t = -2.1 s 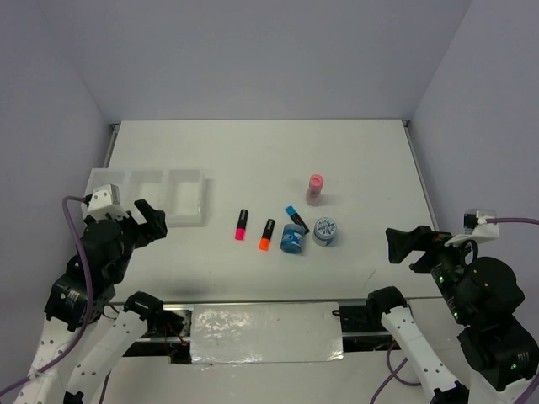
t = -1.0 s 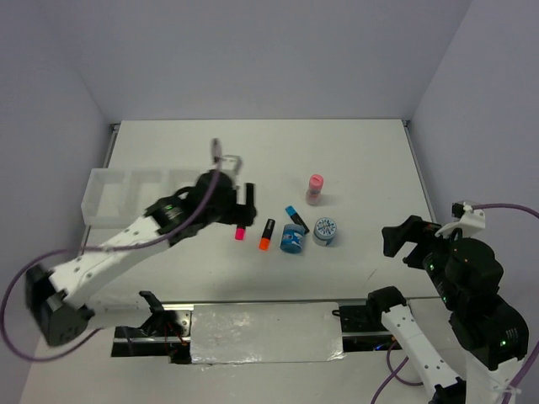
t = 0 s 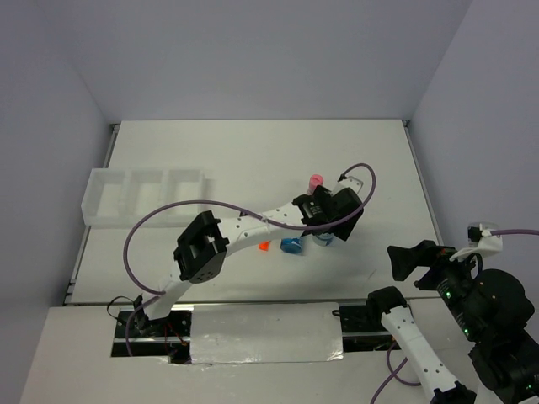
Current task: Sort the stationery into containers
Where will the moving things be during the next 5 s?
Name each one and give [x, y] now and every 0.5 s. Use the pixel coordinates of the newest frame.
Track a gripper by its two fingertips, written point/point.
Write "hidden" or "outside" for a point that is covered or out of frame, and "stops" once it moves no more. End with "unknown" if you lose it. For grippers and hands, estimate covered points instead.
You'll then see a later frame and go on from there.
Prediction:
blue jar with patterned lid: [324, 231] [324, 231] [324, 232] [333, 234] [224, 183] [134, 166] [109, 179] [105, 180] [104, 175] [105, 173] [109, 181]
robot's left gripper: [316, 213]/[342, 227] [315, 216]/[341, 229] [317, 221]/[337, 233] [325, 224]/[345, 236] [258, 150]/[285, 150] [105, 171]/[125, 155] [90, 183]/[107, 165] [92, 187]/[106, 170] [92, 180]/[106, 163] [93, 180]/[107, 163] [98, 186]/[111, 170]
robot's right gripper: [389, 241]/[423, 245] [386, 243]/[420, 245] [386, 243]/[419, 246] [385, 243]/[419, 245] [384, 243]/[417, 245] [364, 235]/[395, 232] [351, 230]/[380, 226] [345, 228]/[373, 223] [341, 224]/[368, 220] [337, 220]/[364, 216] [336, 220]/[363, 216]

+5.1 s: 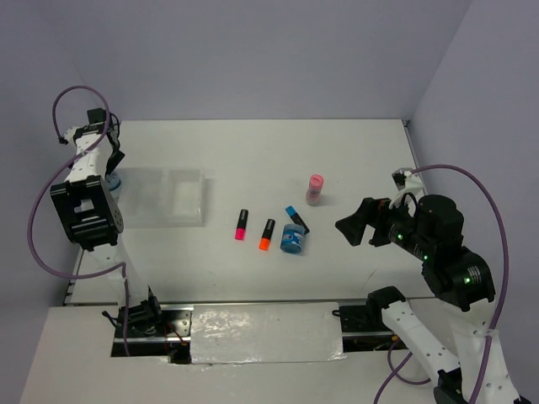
blue jar with patterned lid: [292, 239] [292, 239] [292, 239] [292, 239] [292, 239] [292, 239] hidden [256, 253] [252, 233] [255, 229] [258, 230]
robot's left gripper: [96, 187]/[111, 168] [96, 170]/[115, 148] [121, 203]/[150, 186] [129, 217]/[159, 205] [133, 217]/[163, 206] [134, 217]/[164, 205] [142, 211]/[171, 201] [182, 195]/[197, 192] [210, 215]/[224, 210] [248, 226]/[263, 224] [248, 220]/[266, 218]
robot's right gripper: [335, 219]/[362, 216] [332, 221]/[358, 218] [305, 225]/[333, 228] [286, 234]/[315, 239] [278, 237]/[306, 242] [284, 241]/[305, 245] [272, 247]/[294, 244] [256, 269]/[270, 251] [246, 248]/[264, 228] [249, 245]/[267, 225] [251, 246]/[269, 225]

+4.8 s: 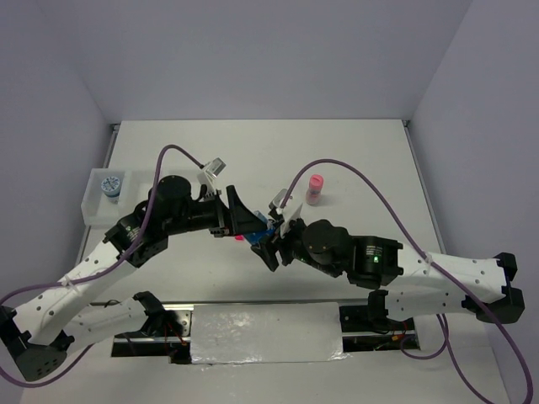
blue jar with patterned lid: [259, 229] [259, 231] [263, 231] [244, 221] [172, 187] [123, 193] [104, 192] [104, 190] [107, 189] [109, 190] [109, 198]
robot's left gripper: [251, 225]/[266, 223] [246, 219]/[264, 216] [253, 223]/[266, 222] [242, 219]/[259, 218] [128, 183]/[150, 168] [88, 201]/[102, 183] [85, 197]/[95, 178] [85, 197]/[95, 180] [89, 199]/[98, 183] [93, 206]/[102, 190] [94, 208]/[102, 189]
robot's right gripper: [251, 245]/[269, 225] [255, 248]/[272, 228] [255, 246]/[273, 225] [252, 248]/[276, 222] [287, 236]/[312, 216] [288, 248]/[312, 227] [283, 251]/[307, 228] [279, 252]/[303, 228] [281, 254]/[304, 229] stops

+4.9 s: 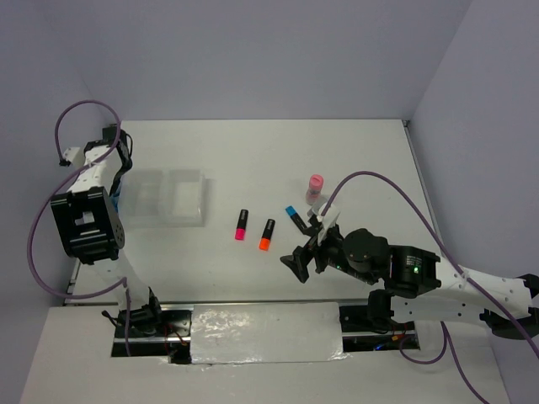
robot's left gripper: [94, 208]/[102, 190] [94, 210]/[103, 190] [94, 210]/[103, 188] [96, 208]/[103, 188] [95, 210]/[102, 189] [98, 206]/[106, 186] [97, 208]/[106, 184] [90, 173]/[105, 146] [205, 189]/[235, 184] [225, 221]/[250, 223] [232, 224]/[245, 225]
robot's right gripper: [280, 256]/[301, 230] [279, 258]/[301, 231] [279, 259]/[300, 232] [281, 259]/[301, 232] [281, 259]/[302, 232] [280, 260]/[300, 233] [279, 260]/[300, 233] [280, 251]/[305, 230] [301, 234]/[330, 228] [301, 245]/[327, 238] [300, 248]/[326, 240]

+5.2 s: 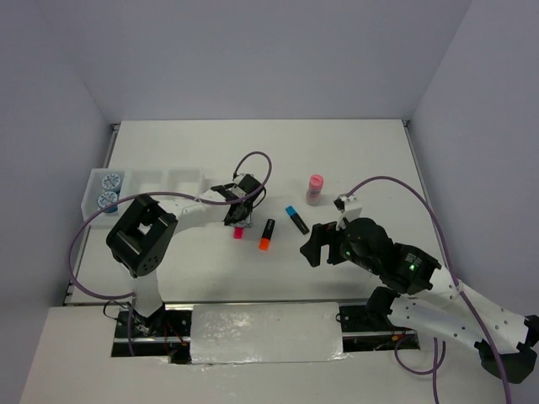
pink-capped highlighter: [240, 224] [213, 208] [148, 172] [147, 190] [148, 199] stops
orange-capped highlighter: [267, 234] [267, 234] [267, 234] [267, 234] [267, 234] [267, 234] [267, 234] [267, 234] [232, 215] [157, 179] [143, 192]
robot's left gripper: [234, 224]/[244, 224] [226, 200]/[236, 200] [144, 173]/[154, 172] [139, 184]/[148, 183] [128, 192]/[151, 188] [210, 182]/[237, 181] [256, 226]/[278, 233] [257, 233]/[274, 238] [252, 229]/[261, 232] [146, 176]/[155, 173] [135, 190]/[144, 187]
robot's right gripper: [300, 247]/[326, 240] [301, 247]/[327, 239] [299, 247]/[324, 236] [299, 247]/[324, 235] [298, 248]/[322, 235] [305, 234]/[333, 226] [318, 232]/[347, 229] [316, 235]/[345, 230] [315, 236]/[344, 231] [309, 238]/[336, 230] [304, 241]/[331, 231]

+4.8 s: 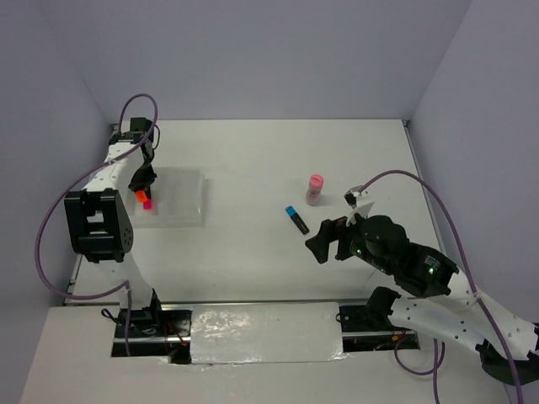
orange-capped highlighter: [138, 187] [153, 202] [155, 203] hidden hidden hidden hidden hidden [156, 203] stops
blue-capped highlighter: [297, 220] [297, 220] [297, 220] [296, 220] [294, 220] [290, 221] hidden hidden [162, 192] [144, 194] [136, 197]
robot's left gripper: [134, 190]/[143, 187] [128, 192]/[152, 186] [136, 197]/[168, 187] [144, 212]/[174, 203] [148, 210]/[179, 203] [168, 209]/[195, 202] [218, 209]/[241, 204] [232, 205]/[236, 203] [181, 180]/[188, 179] [129, 181]/[135, 181] [126, 181]/[134, 179]
robot's right gripper: [305, 240]/[331, 230] [299, 244]/[325, 233] [289, 244]/[314, 233] [292, 229]/[308, 220] [295, 229]/[303, 224] [274, 232]/[281, 228] [234, 231]/[241, 226] [231, 230]/[239, 226] [245, 231]/[271, 219] [268, 230]/[293, 218] [270, 232]/[294, 216]

